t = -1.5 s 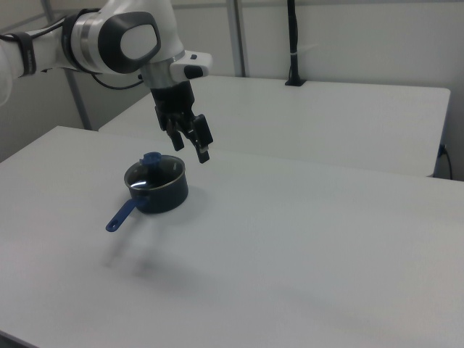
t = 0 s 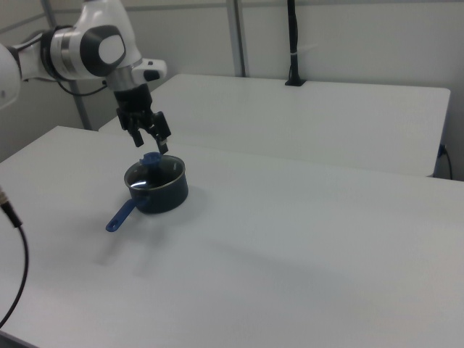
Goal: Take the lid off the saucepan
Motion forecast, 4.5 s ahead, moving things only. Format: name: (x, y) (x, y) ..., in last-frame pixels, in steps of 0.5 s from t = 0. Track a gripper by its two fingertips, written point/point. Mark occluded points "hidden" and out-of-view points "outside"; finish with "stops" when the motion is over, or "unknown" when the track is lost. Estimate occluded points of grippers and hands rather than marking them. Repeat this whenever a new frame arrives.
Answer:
glass lid with blue knob: (154, 171) (154, 171) (154, 171) (155, 170) (167, 167) (196, 161) (237, 205) (246, 222) (248, 230) (249, 235)
gripper: (162, 152)/(140, 145) (158, 152)/(136, 146) (160, 159)/(140, 154) (159, 164)/(141, 160) (159, 162)/(144, 159) (187, 147)/(171, 144) (245, 201)/(227, 196) (253, 226)/(235, 220) (255, 230)/(233, 222) (227, 187)/(201, 179)

